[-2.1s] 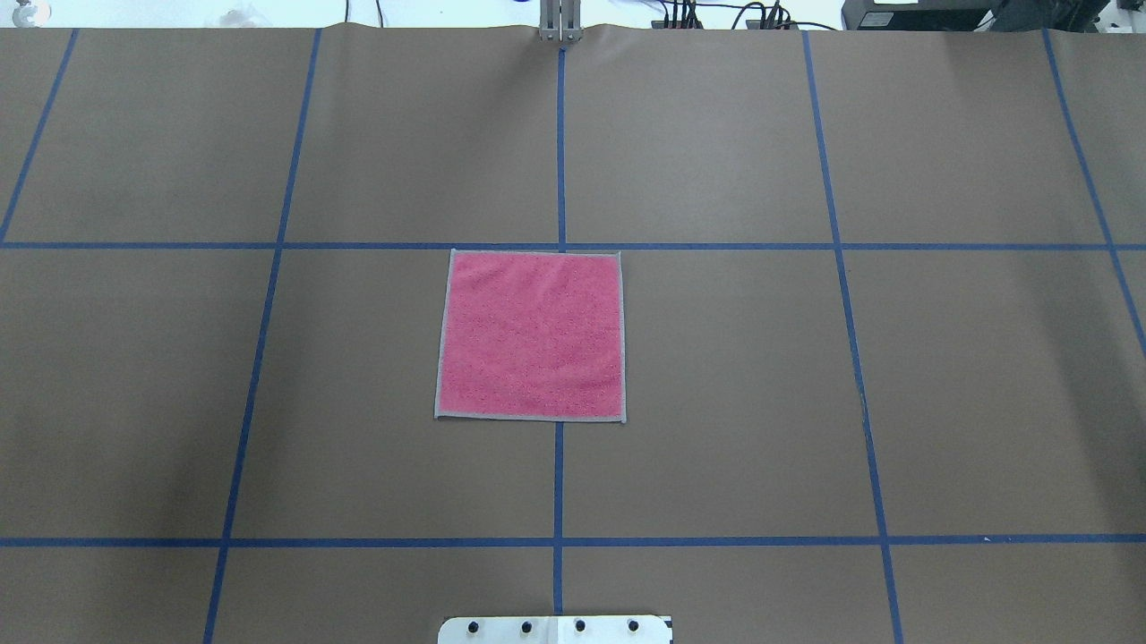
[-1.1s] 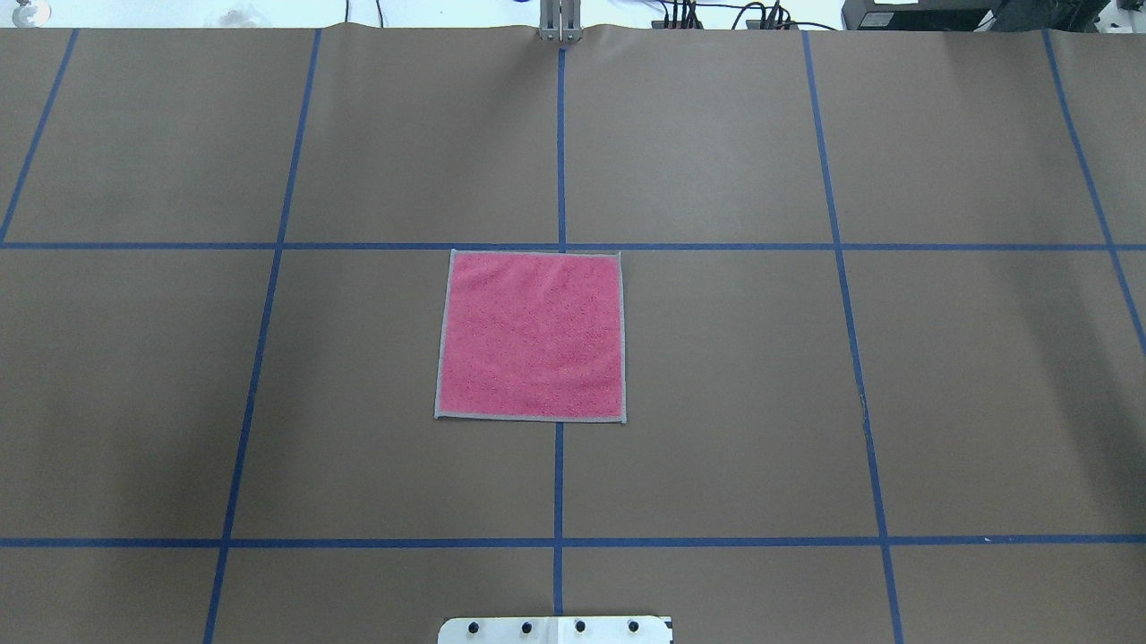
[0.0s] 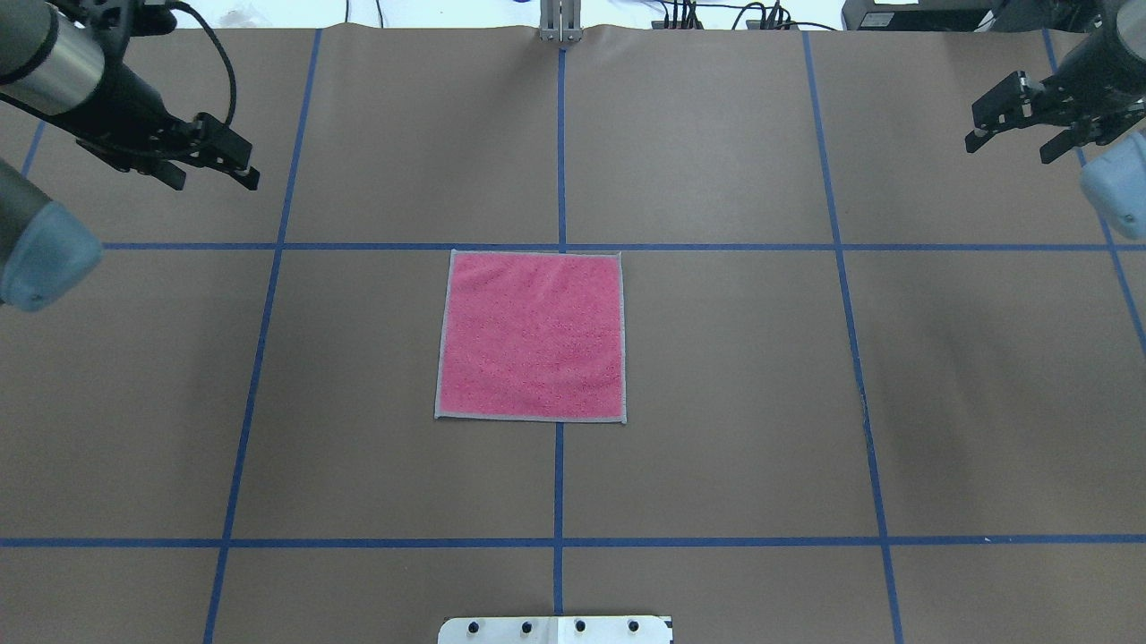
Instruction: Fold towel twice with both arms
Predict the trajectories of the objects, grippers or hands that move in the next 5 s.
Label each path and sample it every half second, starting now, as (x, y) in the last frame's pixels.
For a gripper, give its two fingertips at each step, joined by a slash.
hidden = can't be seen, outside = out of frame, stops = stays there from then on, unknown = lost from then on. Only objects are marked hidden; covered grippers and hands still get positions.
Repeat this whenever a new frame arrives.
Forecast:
robot's left gripper: (185, 187)/(253, 187) (332, 284)/(400, 268) (408, 376)/(472, 356) (418, 396)/(481, 378) (426, 407)/(487, 390) (433, 410)/(485, 396) (437, 411)/(481, 399) (449, 409)/(473, 403) (466, 405)/(467, 405) (480, 401)/(481, 401) (483, 399)/(484, 399)
robot's right gripper: (969, 150)/(1039, 159) (893, 176)/(957, 185) (825, 210)/(885, 226) (816, 217)/(875, 233) (815, 219)/(874, 235) (816, 220)/(875, 236) (816, 220)/(875, 236) (816, 220)/(875, 236) (816, 221)/(875, 238) (738, 254)/(799, 279) (640, 315)/(702, 337)

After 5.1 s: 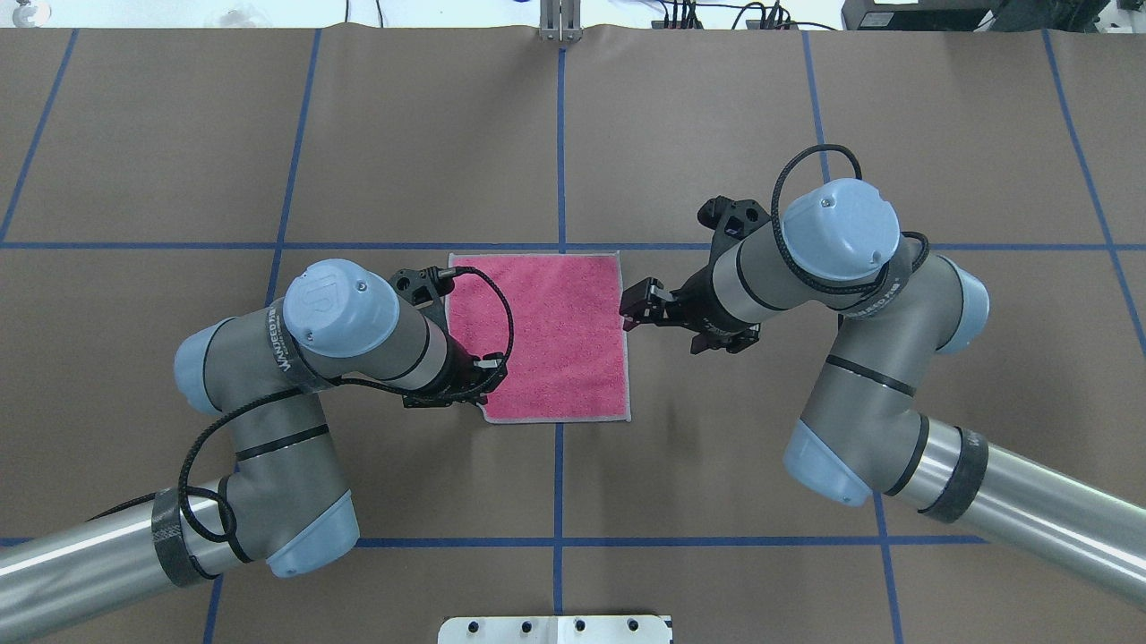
robot's right gripper: (630, 325)/(692, 346) (598, 358)/(660, 377) (586, 365)/(642, 384) (584, 369)/(638, 391) (582, 377)/(637, 398) (582, 379)/(635, 400) (581, 378)/(632, 400) (583, 382)/(622, 401) (599, 393)/(600, 393) stops

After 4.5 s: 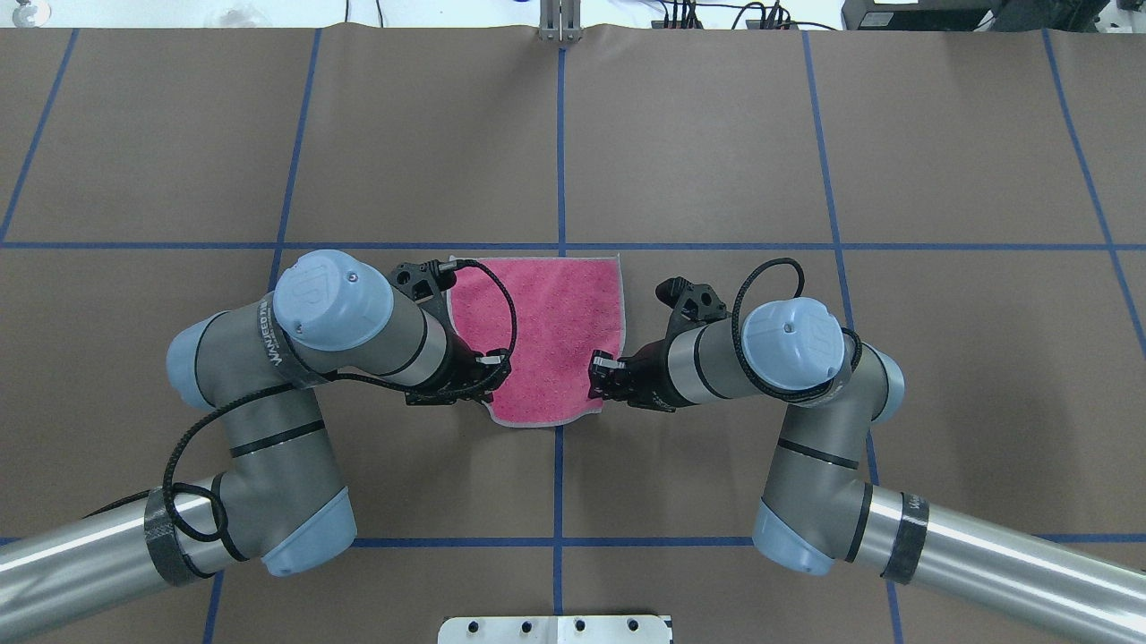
pink and grey towel: (537, 338) (537, 331) (537, 323) (535, 308) (535, 304) stops
robot's left gripper: (488, 397)/(489, 396) (488, 392)/(489, 392) (467, 348)/(468, 347) (472, 335)/(474, 334) (475, 324)/(476, 323) (478, 314)/(479, 314) (468, 301)/(469, 301) (463, 297)/(464, 297) (462, 298)/(463, 297) (462, 298)/(465, 296) (443, 304)/(487, 283)
robot's right gripper: (595, 391)/(596, 392) (594, 390)/(595, 391) (598, 375)/(599, 375) (599, 325)/(600, 325) (594, 313)/(595, 313) (598, 307)/(599, 307) (603, 302)/(604, 303) (602, 299)/(603, 300) (599, 295)/(600, 295) (591, 283)/(612, 297) (584, 265)/(631, 300)

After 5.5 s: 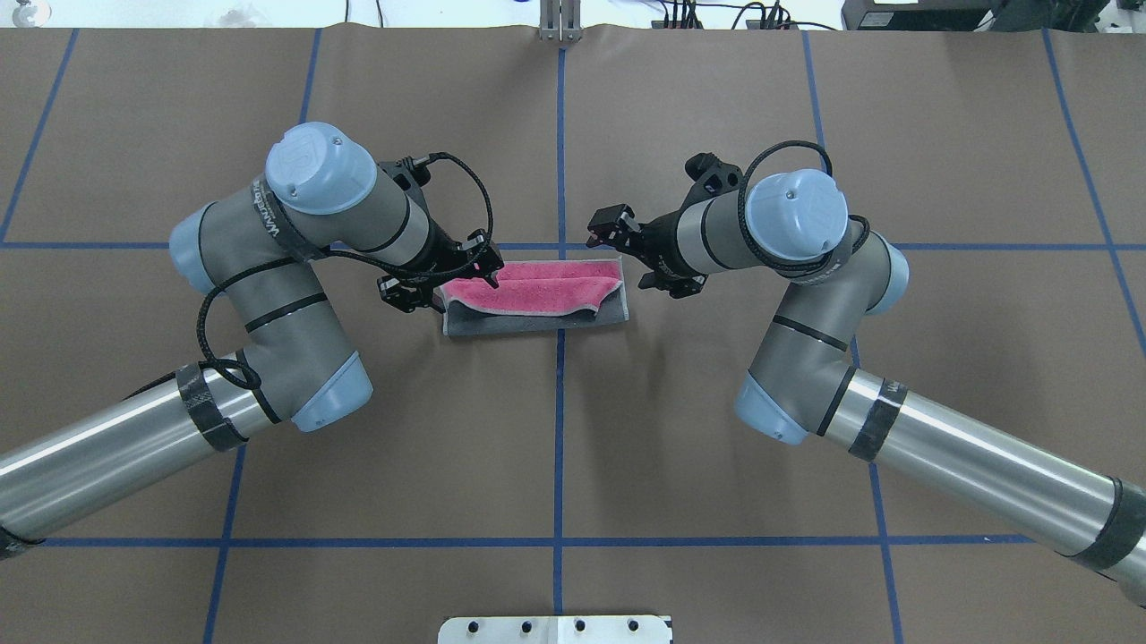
robot's left gripper: (446, 307)/(494, 285) (446, 310)/(502, 282) (462, 313)/(518, 285) (478, 310)/(535, 282) (493, 304)/(549, 276) (503, 300)/(558, 273) (521, 298)/(575, 269) (536, 292)/(591, 263) stops
robot's right gripper: (595, 242)/(642, 280) (623, 205)/(671, 247) (645, 187)/(692, 231) (660, 181)/(707, 225) (669, 180)/(715, 225) (676, 174)/(721, 220) (678, 172)/(724, 218) (686, 172)/(732, 218) stops

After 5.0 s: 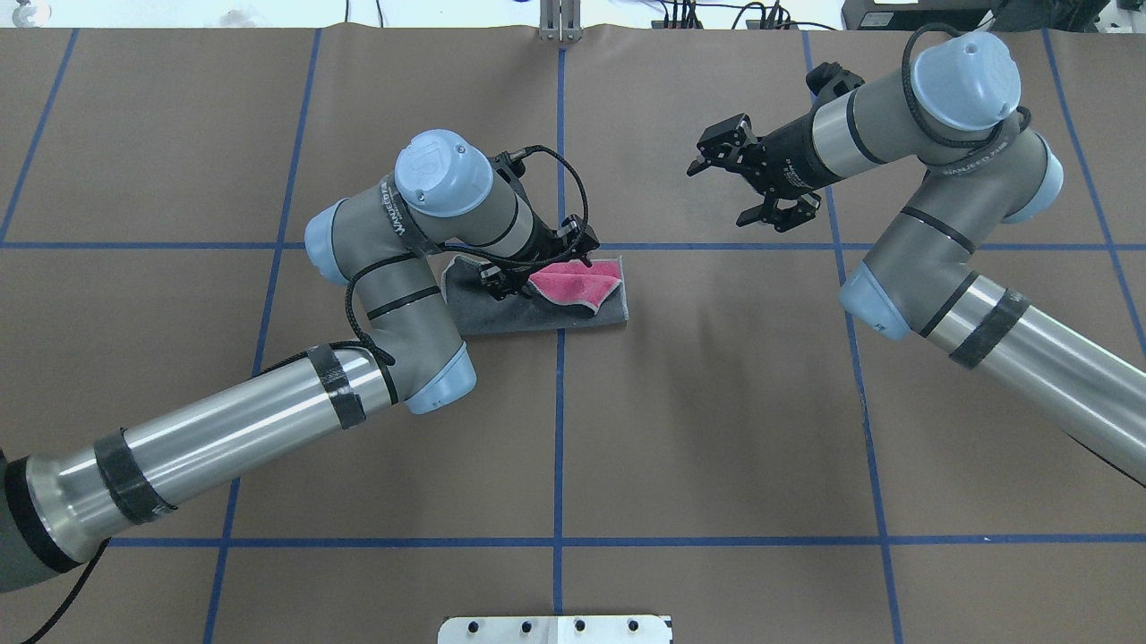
robot's left gripper: (533, 293)/(588, 264) (531, 291)/(585, 262) (532, 282)/(585, 253) (542, 269)/(595, 240) (546, 244)/(598, 214) (534, 196)/(586, 162) (491, 142)/(545, 105) (449, 122)/(503, 84) (444, 120)/(499, 81) (441, 124)/(496, 86) (435, 131)/(490, 95)
robot's right gripper: (693, 173)/(738, 219) (694, 170)/(740, 216) (704, 165)/(749, 212) (711, 161)/(756, 209) (715, 159)/(760, 207) (706, 169)/(751, 216) (658, 222)/(706, 264) (609, 254)/(660, 292) (599, 281)/(651, 314) (597, 292)/(642, 318) (609, 302)/(620, 308)

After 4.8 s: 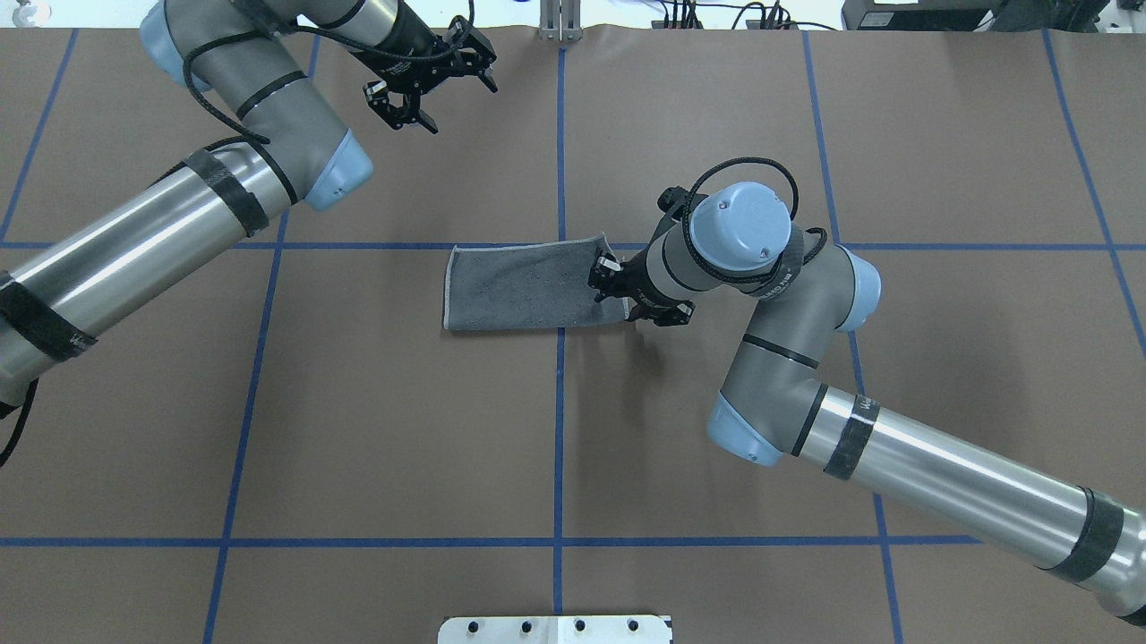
pink and grey towel: (535, 286) (555, 285) (581, 287) (573, 323) (549, 381) (539, 411) stops
robot's left gripper: (437, 130)/(491, 93) (435, 132)/(489, 95) (435, 132)/(489, 96) (433, 132)/(487, 95) (428, 132)/(482, 97) (427, 135)/(482, 100) (420, 146)/(474, 111) (422, 213)/(477, 171) (463, 365)/(521, 320) (465, 474)/(525, 433) (472, 515)/(531, 477)
robot's right gripper: (603, 299)/(629, 314) (624, 293)/(624, 293) (670, 282)/(671, 282) (629, 362)/(630, 363) (542, 447)/(543, 448) (507, 437)/(533, 453) (512, 340)/(574, 384) (659, 218)/(718, 267) (772, 181)/(827, 223) (792, 182)/(847, 219) (791, 186)/(846, 221)

